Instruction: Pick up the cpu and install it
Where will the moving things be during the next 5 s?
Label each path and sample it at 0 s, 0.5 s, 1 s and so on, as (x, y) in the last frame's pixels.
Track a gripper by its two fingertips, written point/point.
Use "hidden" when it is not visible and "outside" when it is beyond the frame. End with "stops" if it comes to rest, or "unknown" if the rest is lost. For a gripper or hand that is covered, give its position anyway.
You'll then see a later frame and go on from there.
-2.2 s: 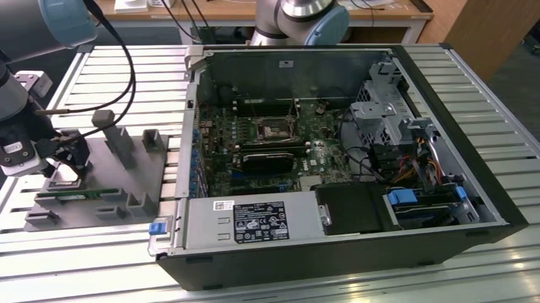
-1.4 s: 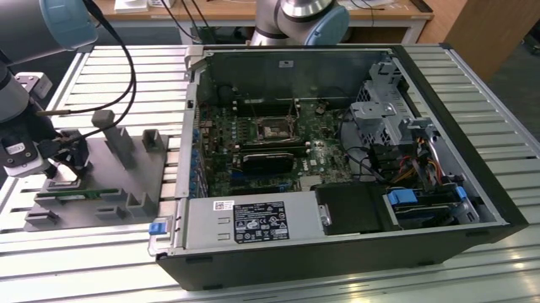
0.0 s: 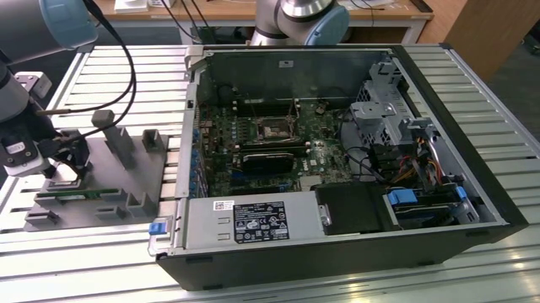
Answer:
silver square CPU: (65, 175) (65, 175) (65, 175) (64, 175) (63, 174) (61, 173) (60, 171) (58, 170) (57, 169) stops
gripper: (86, 180)/(61, 181) (86, 179)/(59, 180) (86, 179)/(58, 180) (86, 179)/(58, 180) (84, 179)/(60, 180) (84, 179)/(61, 180) (82, 178)/(59, 179) (79, 175)/(56, 176) (78, 173)/(54, 174) stops

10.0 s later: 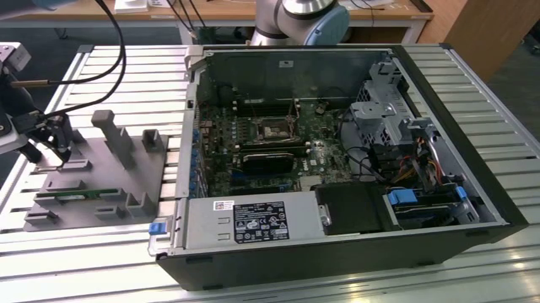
silver square CPU: (48, 161) (48, 160) (48, 160) (47, 160) (46, 159) (45, 158) (43, 156) (40, 152) (34, 146) (26, 137) (16, 126)
gripper: (71, 165)/(46, 166) (71, 165)/(45, 166) (70, 165)/(45, 166) (70, 164)/(45, 165) (69, 164)/(44, 165) (68, 163)/(43, 164) (67, 162)/(42, 163) (65, 159)/(39, 160) (60, 153)/(33, 154) (52, 144)/(24, 145) (45, 134)/(16, 135)

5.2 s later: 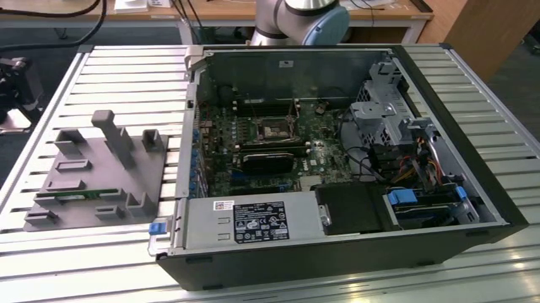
silver square CPU: (13, 122) (9, 111) (6, 99) (2, 88) (1, 80) (3, 79) (13, 78) (24, 78) (34, 78) (45, 78) (55, 77)
gripper: (42, 130)/(13, 131) (36, 120)/(6, 121) (30, 109)/outside (25, 99)/outside (25, 92)/outside (30, 90)/outside (41, 90)/(9, 90) (52, 89)/(21, 90) (64, 89)/(33, 89) (72, 88)/(42, 89) (81, 88)/(51, 89)

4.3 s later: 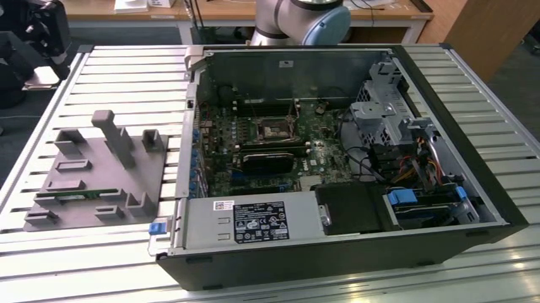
silver square CPU: (40, 78) (51, 78) (62, 77) (73, 77) (83, 77) (90, 77) (98, 76) (105, 76) (113, 76) (120, 76) (126, 75)
gripper: (69, 88)/(38, 89) (78, 88)/(47, 89) (88, 88)/(57, 88) (97, 87)/(67, 88) (106, 87)/(76, 88) (113, 87)/(83, 87) (121, 86)/(91, 87) (128, 86)/(98, 87) (135, 86)/(105, 87) (142, 86)/(112, 86) (148, 85)/(119, 86)

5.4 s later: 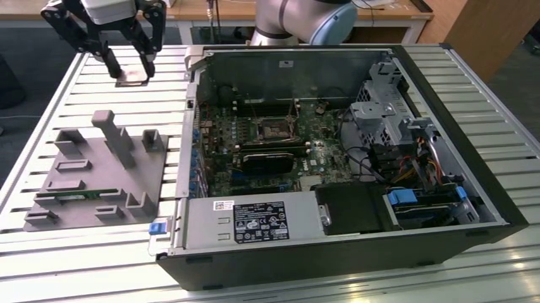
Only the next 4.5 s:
silver square CPU: (132, 75) (139, 75) (147, 74) (155, 74) (163, 73) (172, 73) (180, 73) (188, 72) (196, 71) (204, 71)
gripper: (153, 85)/(124, 86) (160, 85)/(131, 86) (167, 85)/(138, 85) (175, 84)/(146, 85) (183, 84)/(155, 84) (191, 83)/(163, 84) (198, 83)/(170, 83) (207, 82)/(179, 83) (214, 81)/(186, 82) (220, 81)/(192, 82)

